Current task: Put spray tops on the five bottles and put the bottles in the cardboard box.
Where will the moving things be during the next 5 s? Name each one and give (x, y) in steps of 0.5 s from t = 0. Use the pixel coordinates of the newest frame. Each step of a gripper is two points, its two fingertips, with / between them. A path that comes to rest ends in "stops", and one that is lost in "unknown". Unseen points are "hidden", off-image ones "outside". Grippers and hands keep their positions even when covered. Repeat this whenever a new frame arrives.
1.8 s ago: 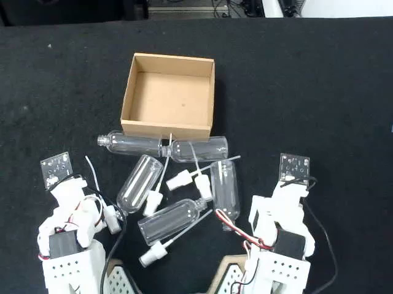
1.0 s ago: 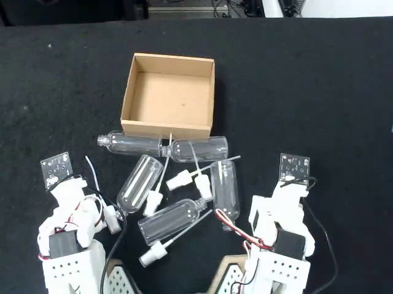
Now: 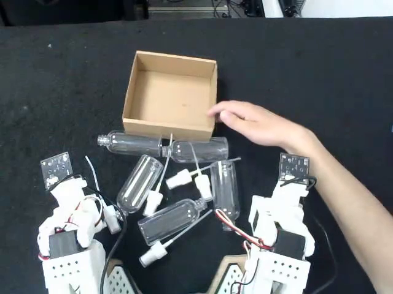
cardboard box: (171, 96) (175, 99) (178, 102) (181, 105) stops
clear plastic bottle: (131, 144) (130, 147) (130, 151) stops
clear plastic bottle: (197, 150) (200, 151) (203, 153) (205, 154) stops
clear plastic bottle: (139, 186) (137, 190) (135, 194) (134, 197) (134, 197) (134, 197) (134, 197) (131, 199) (125, 195) (101, 190) (48, 206)
white spray top: (106, 204) (106, 204) (106, 204) (107, 205) (106, 205) (106, 205) (106, 205) (99, 204) (90, 204) hidden hidden
left gripper: (88, 213)/(93, 213) (88, 213)/(93, 213) (88, 213)/(93, 213) (83, 210)/(88, 210) (66, 193)/(79, 191) (90, 171)/(125, 174) (122, 187)/(153, 201) (121, 194)/(145, 206) (119, 185)/(141, 196) (95, 180)/(117, 186) (42, 201)/(62, 192)

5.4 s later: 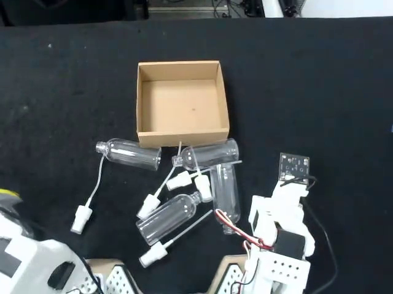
clear plastic bottle: (6, 219) (8, 224) (9, 228) (7, 229) (6, 226) (9, 218) (8, 217) (3, 209) (2, 203) (1, 197) (0, 197)
left gripper: (0, 217)/(18, 196) (0, 231)/(10, 209) (0, 239)/(5, 216) (0, 240)/(5, 217) (1, 237)/(6, 215) (6, 231)/(10, 207) (6, 229)/(14, 205) (2, 220)/(6, 200) (1, 203)/(7, 204) (0, 187)/(7, 209) (0, 194)/(8, 209)

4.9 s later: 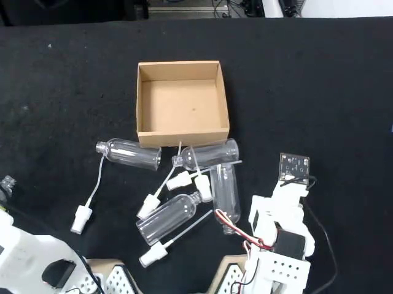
clear plastic bottle: (0, 196) (3, 201) (12, 209) (13, 207) (11, 207) (11, 206) (21, 196) (28, 191) stops
left gripper: (0, 193)/(6, 208) (0, 198)/(15, 212) (1, 200)/(26, 209) (4, 195)/(34, 207) (3, 197)/(33, 210) (2, 197)/(31, 210) (12, 182)/(42, 193) (19, 176)/(50, 188) (20, 178)/(51, 194) (21, 179)/(53, 196) (23, 181)/(50, 200)

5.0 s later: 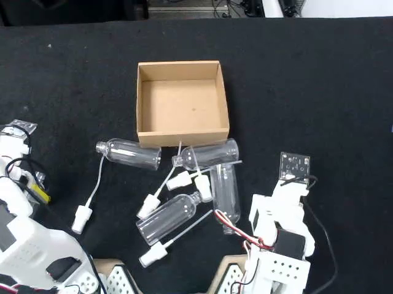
clear plastic bottle: (29, 194) (12, 176) (15, 166) (12, 162) (9, 157) (11, 159) (17, 164) (6, 179) hidden hidden hidden
left gripper: (23, 181)/(50, 200) (3, 168)/(33, 179) (1, 153)/(26, 142) (1, 153)/(23, 139) (0, 153)/(21, 135) (2, 156)/(24, 138) (5, 162)/(30, 145) (2, 179)/(11, 161) (0, 190)/(1, 172) (0, 193)/(0, 175) (0, 193)/(0, 175)
right gripper: (270, 214)/(276, 215) (268, 209)/(274, 209) (265, 207)/(271, 205) (226, 201)/(231, 198) (186, 196)/(190, 190) (167, 195)/(170, 186) (161, 196)/(163, 185) (155, 203)/(153, 190) (150, 201)/(147, 187) (149, 199)/(145, 184) (149, 204)/(143, 188)

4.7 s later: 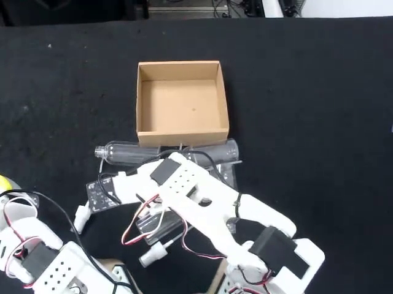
clear plastic bottle: hidden hidden hidden hidden hidden hidden hidden hidden (45, 147) (94, 124) (97, 124)
clear plastic bottle: (168, 219) (173, 225) (171, 222) stops
white spray top: (157, 192) (155, 194) (151, 190) (147, 188) (141, 181) (140, 185) (139, 182) (152, 146) (166, 92) (169, 48) (170, 28)
left gripper: (0, 193)/(0, 175) (0, 193)/(0, 175) (0, 193)/(0, 175) (0, 193)/(0, 175) (0, 193)/(0, 175) (0, 193)/(0, 175) (0, 193)/(0, 175) (1, 177)/(15, 160) (31, 141)/(63, 129) (78, 112)/(113, 107) (83, 112)/(118, 108)
right gripper: (150, 200)/(145, 184) (149, 207)/(141, 191) (146, 203)/(140, 191) (141, 198)/(138, 187) (136, 189)/(134, 178) (135, 194)/(133, 183) (134, 190)/(132, 179) (145, 151)/(152, 141) (155, 93)/(175, 84) (154, 46)/(181, 38) (153, 23)/(183, 16)

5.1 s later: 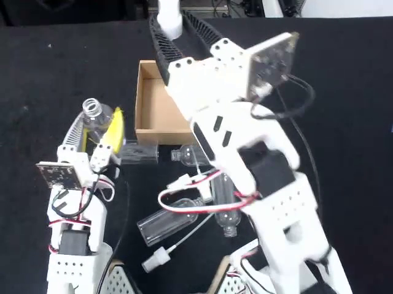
cardboard box: (181, 103) (181, 103) (181, 103) (181, 103) (181, 103) (181, 103) (181, 103) (181, 103) (181, 103) (180, 109) (180, 116)
clear plastic bottle: (127, 152) (127, 152) hidden hidden hidden hidden hidden hidden hidden hidden (127, 167)
clear plastic bottle: (206, 153) (206, 153) (206, 153) hidden hidden hidden (206, 153) (206, 153) (206, 153) (208, 159) (211, 164)
clear plastic bottle: (98, 124) (135, 130) (142, 132) stops
white spray top: (170, 24) (161, 39) (143, 40) (136, 58) (134, 67) (134, 103) (134, 111) stops
left gripper: (84, 111)/(119, 108) (123, 115)/(158, 119) (130, 116)/(165, 121) stops
right gripper: (152, 18)/(183, 12) (142, 36)/(176, 28) (125, 38)/(155, 29) (118, 56)/(148, 46) (116, 66)/(145, 54) (129, 80)/(154, 60) (235, 83)/(262, 81) (233, 104)/(257, 105) (225, 115)/(247, 113) (226, 117)/(245, 111) (227, 119)/(243, 110)

